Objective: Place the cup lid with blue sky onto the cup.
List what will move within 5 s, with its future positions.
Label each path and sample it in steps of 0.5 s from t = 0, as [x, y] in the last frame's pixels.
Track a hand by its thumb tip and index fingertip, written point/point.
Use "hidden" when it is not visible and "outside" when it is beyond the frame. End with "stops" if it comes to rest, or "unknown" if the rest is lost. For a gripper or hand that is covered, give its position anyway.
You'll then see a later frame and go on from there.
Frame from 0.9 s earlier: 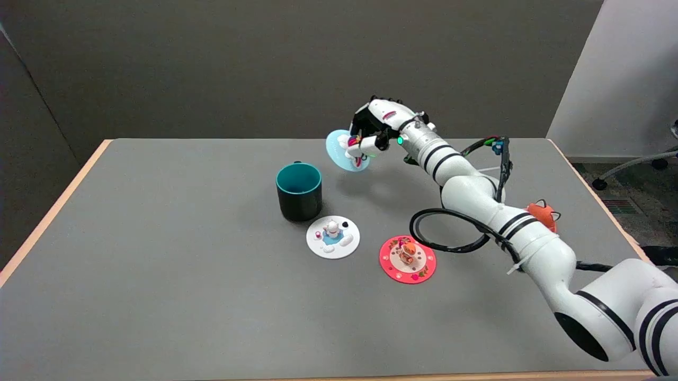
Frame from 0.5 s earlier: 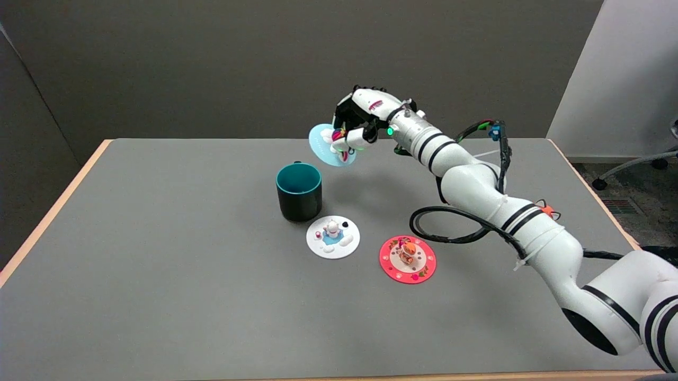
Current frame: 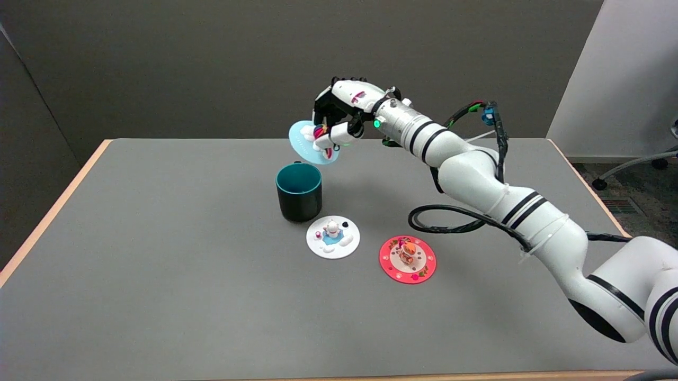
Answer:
light blue cup lid with balloon knob: [315, 141] [309, 151] [303, 160] [298, 170] [301, 177] [302, 175] [301, 175] [299, 175] stops
white five-fingered robot hand: [316, 144]/[319, 126] [310, 153]/[311, 135] [304, 162]/[304, 144] [300, 171]/[298, 153] [303, 177]/[299, 160] [302, 173]/[298, 157] [300, 172]/[296, 156] [298, 172]/[293, 158] stops

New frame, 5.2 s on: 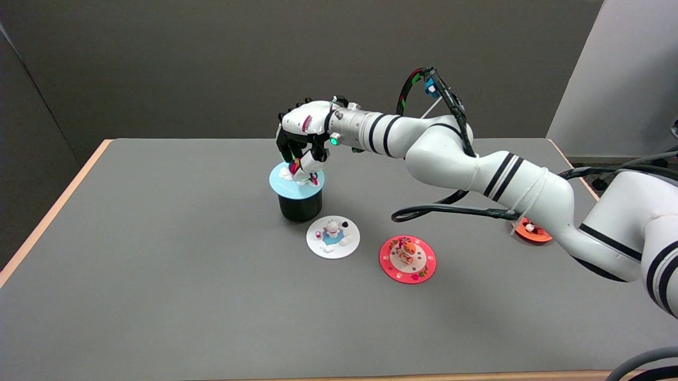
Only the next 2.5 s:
white five-fingered robot hand: [296, 177]/[289, 162] [301, 176]/[284, 159] [307, 145]/[296, 119] [314, 114]/[307, 79] [328, 92]/[331, 44] [373, 104]/[402, 33]

